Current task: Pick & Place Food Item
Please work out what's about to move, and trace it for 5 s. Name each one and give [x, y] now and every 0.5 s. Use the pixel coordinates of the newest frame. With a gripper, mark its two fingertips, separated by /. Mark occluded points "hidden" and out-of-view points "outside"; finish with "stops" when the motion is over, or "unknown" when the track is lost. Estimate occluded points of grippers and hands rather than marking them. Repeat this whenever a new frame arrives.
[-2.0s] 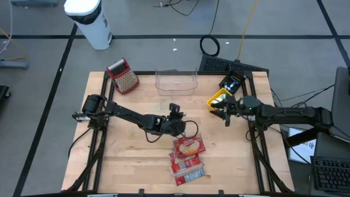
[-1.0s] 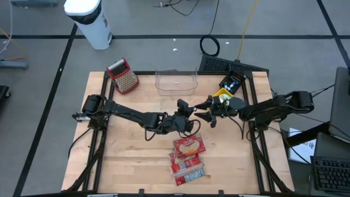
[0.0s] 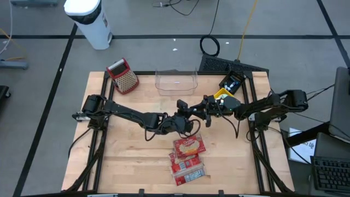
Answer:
small white wrapped candy: [192, 110] [191, 111] [199, 102] hidden hidden hidden hidden [230, 84] stops
robot's left gripper: [194, 109]/[193, 110] [195, 111]/[194, 117] [193, 120]/[194, 127] [181, 113]/[182, 117] [179, 112]/[181, 116] [179, 112]/[181, 116] [180, 124]/[181, 128] stops
robot's right gripper: [189, 111]/[189, 108] [189, 111]/[189, 109] [195, 105]/[195, 103] [217, 88]/[219, 87] [229, 85]/[231, 85] [227, 85]/[232, 84] [211, 109]/[210, 103] [213, 139]/[211, 132] [211, 144]/[208, 137] [201, 147]/[198, 141] [198, 141]/[198, 141]

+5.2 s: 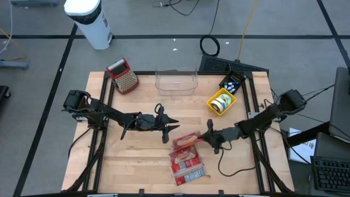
red popcorn packet: [187, 141] [188, 126] [191, 99] [182, 84] [172, 72] [172, 79] [178, 83] stops
robot's left gripper: [179, 122]/[180, 126] [179, 122]/[180, 126] [178, 123]/[179, 127] [178, 124]/[178, 127] [177, 124]/[178, 127] [177, 124]/[178, 127] [177, 124]/[178, 127] [178, 128]/[178, 131] [174, 142]/[174, 147] [175, 147]/[175, 156] [175, 153]/[175, 160]
robot's right gripper: [197, 138]/[197, 138] [198, 123]/[199, 123] [202, 97]/[202, 97] [195, 79]/[195, 79] [183, 72]/[183, 72] [183, 75]/[184, 73] [186, 75]/[188, 70] [192, 87]/[193, 82] [197, 111]/[195, 105] [198, 123]/[195, 116] [199, 126]/[196, 120]

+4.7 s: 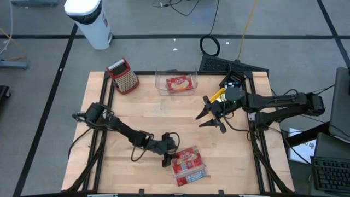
red popcorn packet: [185, 156] [183, 146] [181, 135] [178, 124] [178, 122] [178, 121] [178, 120] [178, 106] [177, 93] [177, 84] [177, 83]
robot's left gripper: [176, 151]/[177, 159] [174, 155]/[174, 158] [173, 142]/[173, 142] [168, 122]/[168, 122] [168, 118]/[168, 118] [168, 118]/[168, 118] [168, 119]/[168, 119] [164, 108]/[167, 114] [154, 105]/[159, 115] [155, 107]/[159, 117] [154, 105]/[158, 114]
robot's right gripper: [199, 125]/[196, 119] [199, 126]/[196, 120] [198, 122]/[195, 115] [196, 115]/[196, 110] [197, 118]/[196, 113] [185, 121]/[184, 113] [186, 121]/[186, 120] [186, 121]/[186, 121] [188, 99]/[188, 99] [186, 73]/[186, 73] [181, 73]/[181, 73]

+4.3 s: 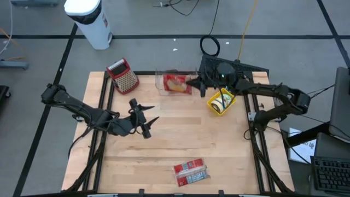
red popcorn packet: [190, 172] [190, 172] [190, 172] [190, 172] [190, 172] [190, 172] [190, 172] [190, 172] [190, 172] [191, 171] [189, 160]
robot's left gripper: [155, 107]/[159, 117] [154, 105]/[158, 115] [155, 106]/[159, 115] [155, 106]/[159, 115] [155, 106]/[159, 115] [155, 106]/[159, 115] [155, 107]/[160, 116] [177, 151]/[177, 161] [183, 166]/[182, 176] [179, 163]/[178, 172] [176, 161]/[176, 161]
robot's right gripper: [187, 83]/[187, 83] [182, 72]/[182, 72] [181, 76]/[181, 76] [181, 78]/[182, 77] [179, 81]/[181, 77] [184, 77]/[188, 69] [194, 125]/[192, 116] [203, 136]/[200, 127] [204, 134]/[202, 124] [205, 133]/[202, 123] [205, 128]/[205, 118]

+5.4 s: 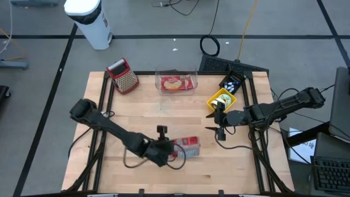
red popcorn packet: [184, 148] [188, 143] [191, 139] [192, 137] [193, 136] [193, 136] [193, 135] [193, 135] [192, 121] [184, 89] [172, 80]
robot's left gripper: [175, 142]/[175, 142] [176, 132]/[176, 132] [180, 130]/[180, 130] [181, 128]/[181, 128] [181, 127]/[181, 127] [182, 124]/[182, 125] [184, 125]/[184, 125] [178, 104]/[182, 115] [171, 102]/[176, 112] [163, 103]/[168, 113] [163, 102]/[167, 112]
robot's right gripper: [206, 127]/[206, 118] [204, 134]/[203, 124] [206, 135]/[207, 128] [207, 127]/[211, 121] [206, 136]/[207, 131] [206, 134]/[206, 133] [206, 134]/[206, 134] [206, 134]/[206, 134] [204, 124]/[204, 124] [197, 92]/[197, 92] [182, 79]/[182, 79]

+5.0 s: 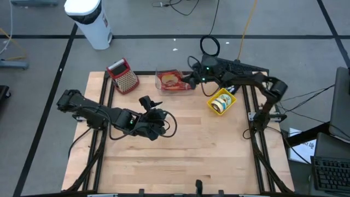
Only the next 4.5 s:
robot's left gripper: [163, 102]/[167, 112] [163, 103]/[167, 113] [163, 103]/[168, 113] [164, 107]/[166, 117] [152, 110]/[152, 121] [142, 107]/[141, 117] stops
robot's right gripper: [182, 79]/[182, 79] [180, 80]/[180, 80] [179, 82]/[181, 79] [192, 77]/[194, 70] [225, 85]/[228, 77] [231, 96]/[234, 88] [231, 103]/[232, 95] [225, 102]/[225, 95] [218, 111]/[219, 103] [220, 103]/[223, 96]

